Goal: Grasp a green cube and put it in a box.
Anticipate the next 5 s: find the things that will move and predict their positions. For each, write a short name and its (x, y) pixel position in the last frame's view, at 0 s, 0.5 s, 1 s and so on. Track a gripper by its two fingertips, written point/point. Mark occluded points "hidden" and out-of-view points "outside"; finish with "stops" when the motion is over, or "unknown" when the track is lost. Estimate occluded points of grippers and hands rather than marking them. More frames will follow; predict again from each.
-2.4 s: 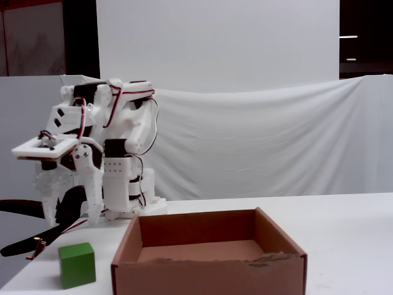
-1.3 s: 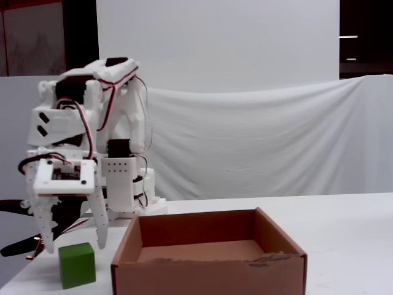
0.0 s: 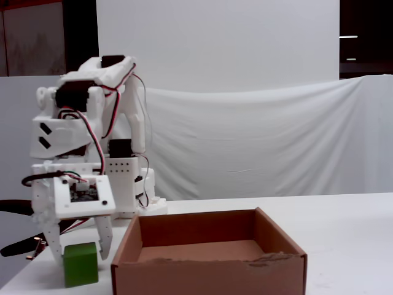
green cube: (80, 264) (82, 258) (83, 253) (111, 194) (152, 192) (164, 220) (172, 238) (175, 243) (178, 248) stops
white robot gripper: (61, 265)/(104, 259) (62, 259)/(103, 253) (63, 252)/(102, 247) (91, 194)/(128, 191) (133, 194)/(165, 189) (144, 222)/(176, 216) (145, 232)/(178, 225) (132, 215)/(167, 209) (119, 197)/(157, 193) (103, 215)/(136, 214) (92, 226)/(122, 226)

